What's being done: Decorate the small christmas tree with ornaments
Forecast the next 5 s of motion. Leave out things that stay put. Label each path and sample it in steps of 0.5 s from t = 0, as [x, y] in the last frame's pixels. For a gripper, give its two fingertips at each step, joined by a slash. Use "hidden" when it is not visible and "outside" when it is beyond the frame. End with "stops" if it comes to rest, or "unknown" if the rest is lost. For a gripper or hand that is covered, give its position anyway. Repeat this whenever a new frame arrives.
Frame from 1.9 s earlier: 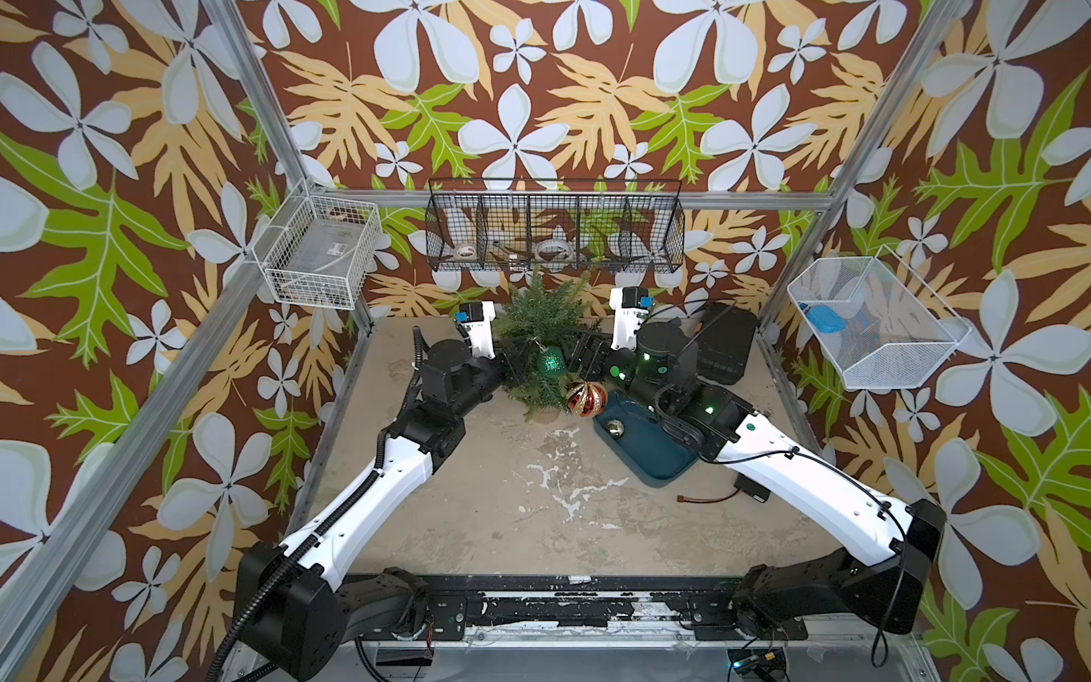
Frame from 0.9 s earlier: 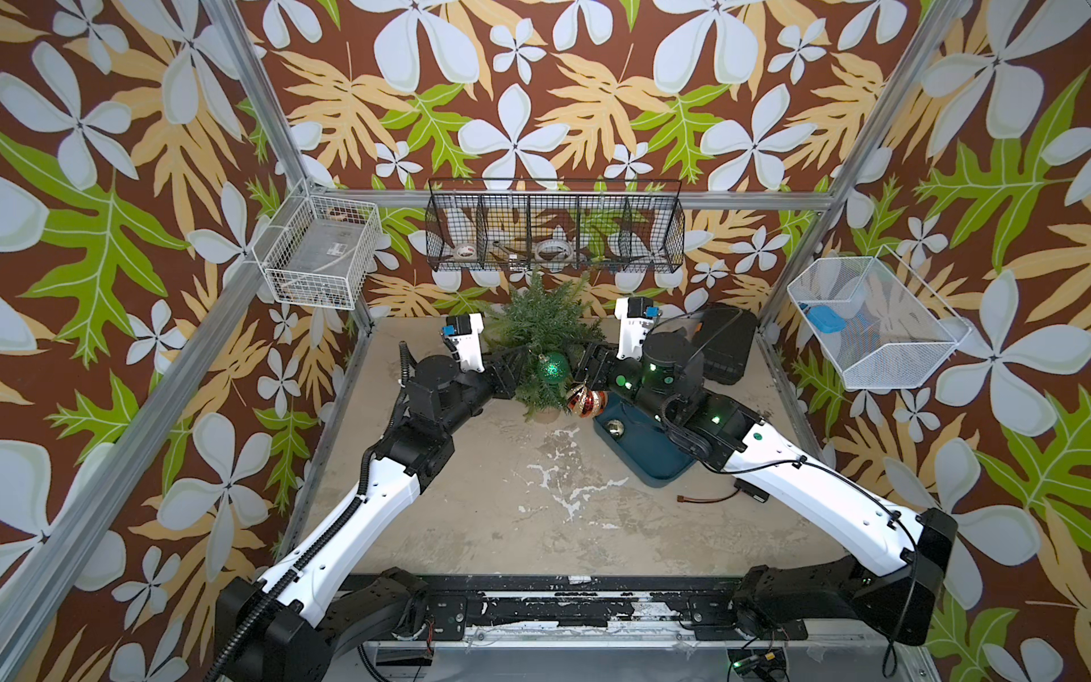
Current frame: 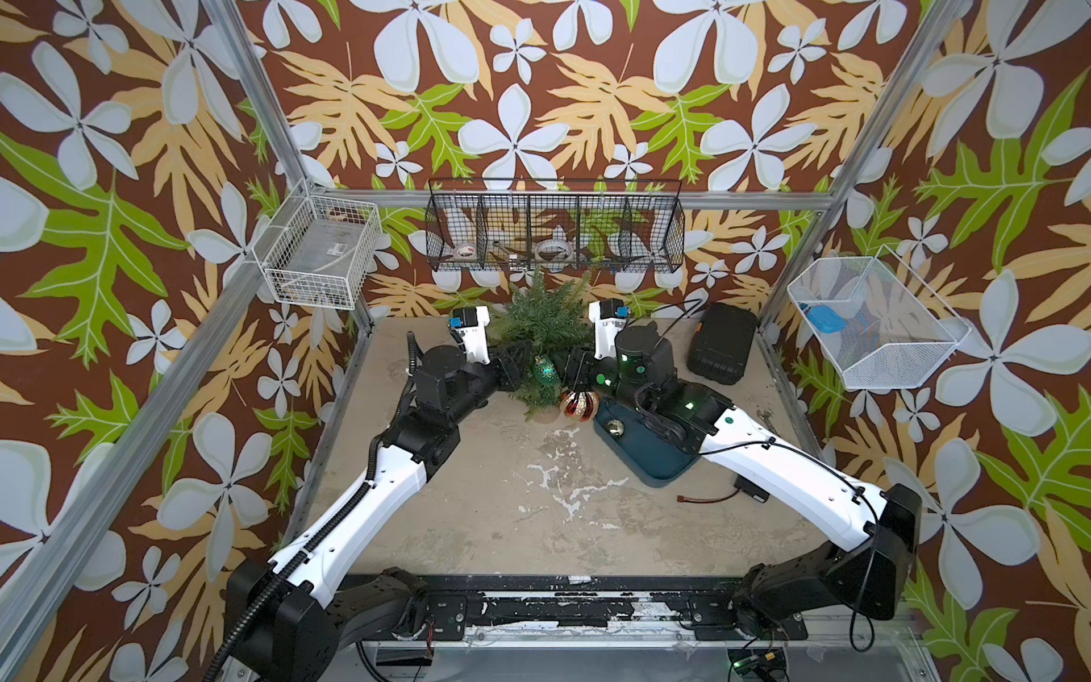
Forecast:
robot's left gripper: [522, 343]/[530, 342] [522, 343]/[530, 342] [522, 343]/[531, 343] [522, 344]/[531, 343] [515, 345]/[530, 344] [503, 349]/[523, 348] [480, 392]/[507, 393] [484, 460]/[513, 458] [490, 468]/[515, 464] stops
robot's right gripper: [549, 351]/[565, 352] [553, 342]/[561, 342] [550, 357]/[558, 356] [546, 359]/[556, 358] [553, 350]/[568, 348] [590, 340]/[612, 338] [645, 391]/[675, 396] [624, 426]/[656, 430] [608, 420]/[636, 424] [611, 423]/[636, 426] [622, 429]/[650, 432]

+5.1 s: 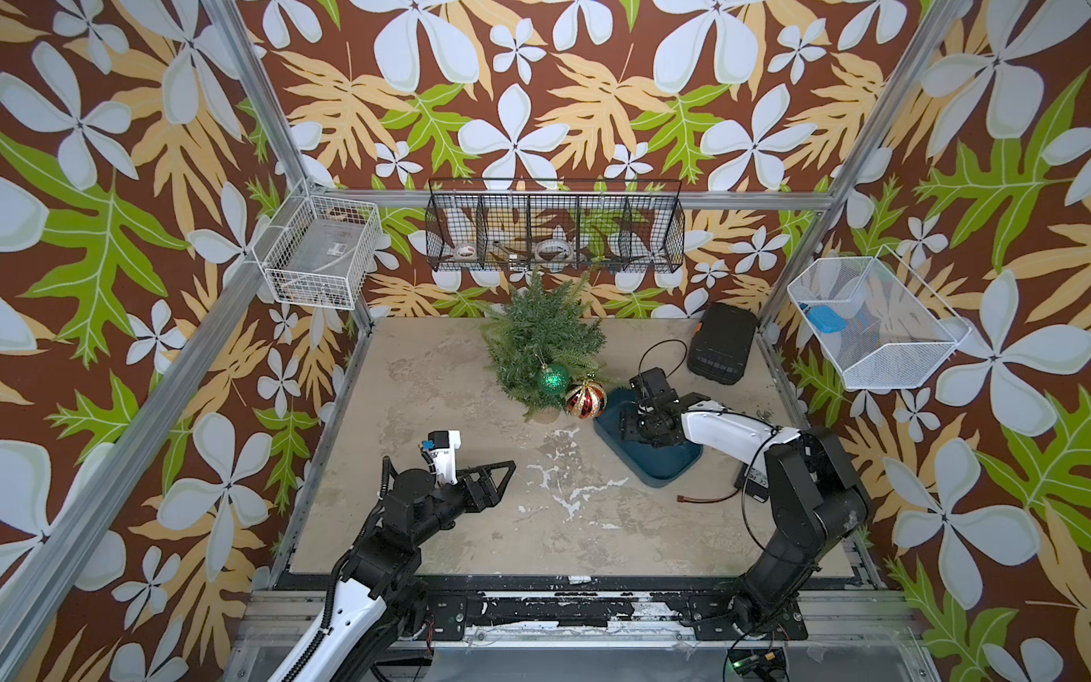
gold ball ornament: [629, 425] [629, 419] [633, 419] [639, 410] [652, 386] [639, 368] [604, 359] [580, 360] [567, 363] stops
robot's left gripper: [490, 469]/[514, 465] [490, 470]/[514, 465] [490, 469]/[514, 465] [490, 468]/[514, 464] [491, 450]/[515, 447] [496, 412]/[516, 413] [491, 370]/[507, 373] [511, 372]/[523, 376] [533, 367]/[538, 374] stops
robot's right gripper: [622, 431]/[649, 433] [621, 422]/[648, 425] [622, 421]/[648, 423] [626, 420]/[648, 422] [640, 379]/[662, 383] [638, 354]/[658, 353] [590, 356]/[608, 350] [560, 362]/[576, 354] [549, 369]/[563, 360] stops

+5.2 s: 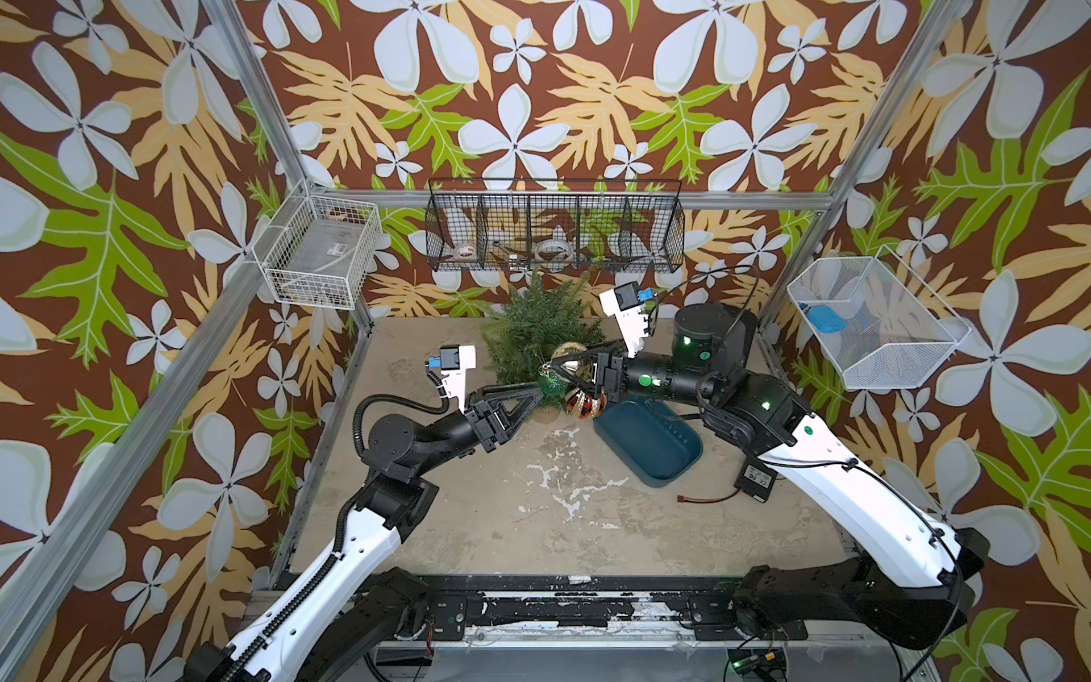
gold ball ornament: [569, 361] [569, 361] [569, 360] [566, 357] [561, 351] [541, 341] [521, 330] [509, 322] stops
robot's left gripper: [538, 385]/[541, 391] [542, 378]/[548, 382] [549, 376]/[551, 377] [540, 378]/[541, 379] [526, 378]/[527, 378] [509, 370]/[510, 370] [486, 362]/[487, 362] [478, 350]/[479, 350] stops
robot's right gripper: [554, 363]/[569, 356] [554, 361]/[570, 355] [553, 361]/[569, 355] [554, 356]/[571, 350] [545, 352]/[563, 347] [525, 345]/[543, 340] [505, 335]/[524, 331] [489, 321]/[508, 317] [487, 320]/[507, 316] [495, 316]/[515, 313] [495, 326]/[515, 322]

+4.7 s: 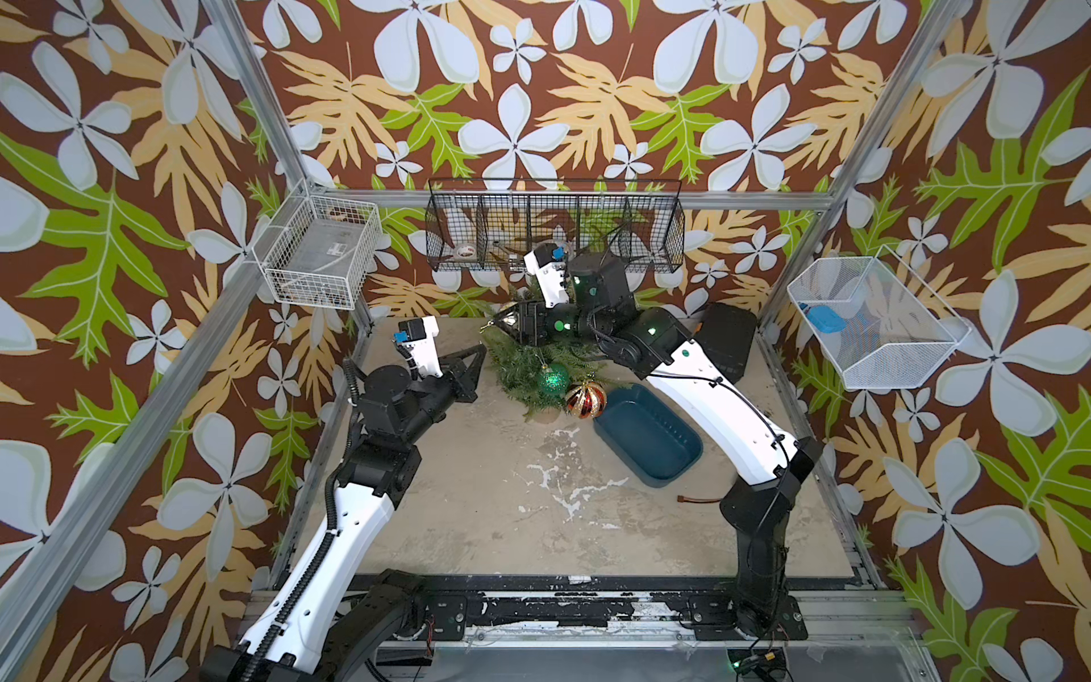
gold ball ornament: [510, 319] [508, 319] [504, 319] [504, 320] [505, 319] [515, 324] [520, 319] [521, 321] [519, 332] [494, 356] [483, 374]
robot's right gripper: [495, 320]/[515, 316] [495, 323]/[515, 320] [489, 321]/[508, 317] [490, 322]/[510, 318] [492, 320]/[512, 316] [504, 325]/[524, 321] [508, 319]/[528, 316] [508, 319]/[528, 316] [513, 328]/[536, 324] [517, 329]/[543, 325] [521, 329]/[547, 324]

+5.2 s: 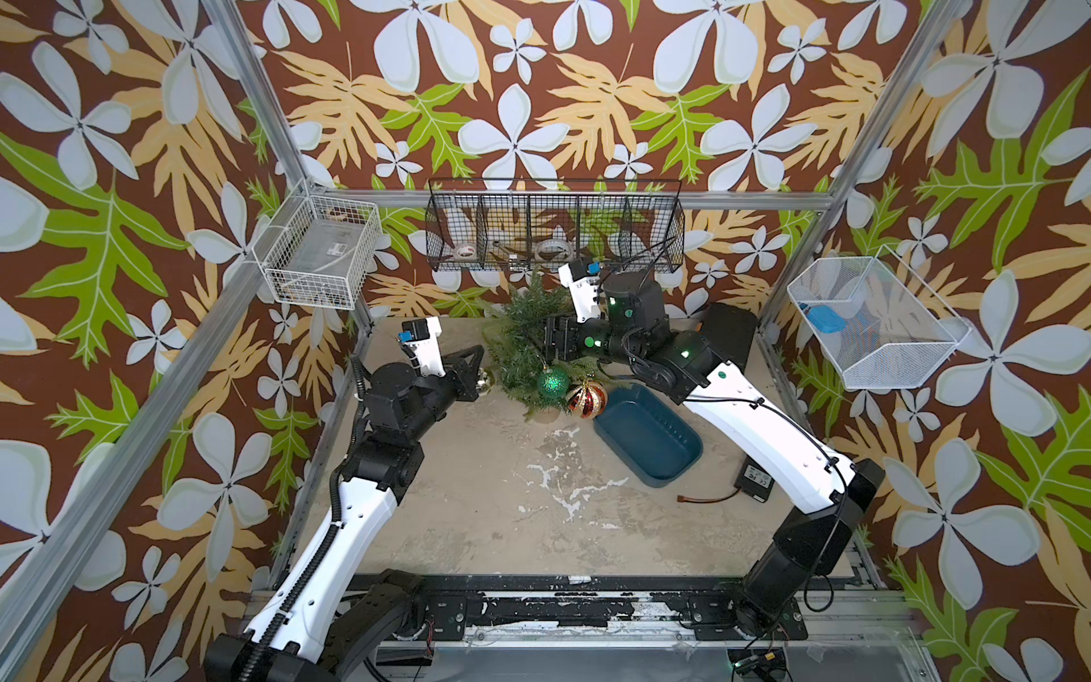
gold ball ornament: [479, 380] [482, 368] [484, 369] [486, 370] [487, 373] [498, 371] [504, 366] [500, 361] [493, 359] stops
robot's left gripper: [480, 348]/[481, 348] [478, 348]/[479, 348] [477, 340]/[477, 339] [480, 331]/[481, 331] [490, 336]/[491, 336] [491, 338]/[492, 338] [488, 339]/[489, 339] [486, 347]/[487, 347] [476, 336]/[477, 336] [476, 334]/[477, 334] [471, 328]/[473, 328]
robot's right gripper: [522, 329]/[548, 325] [525, 331]/[550, 326] [528, 337]/[552, 332] [514, 389]/[536, 368] [487, 393]/[510, 366] [476, 391]/[498, 368] [482, 383]/[501, 365] [481, 378]/[501, 360] [477, 378]/[498, 364] [472, 371]/[492, 358] [473, 366]/[493, 355]

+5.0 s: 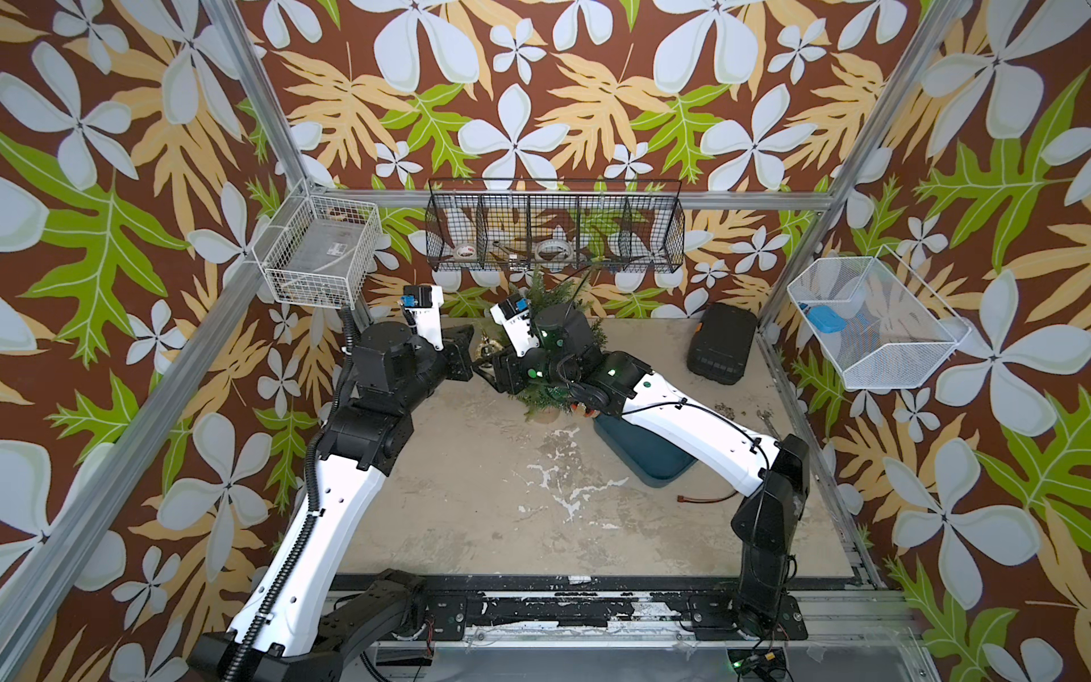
robot's left gripper: [471, 328]/[473, 328] [467, 326]/[468, 326] [470, 327]/[472, 328] [474, 327]/[475, 327] [476, 321]/[478, 321] [478, 322]/[479, 322] [476, 323]/[483, 323] [474, 323]/[484, 324] [472, 326]/[483, 327] [467, 326]/[493, 328] [479, 324]/[495, 325]

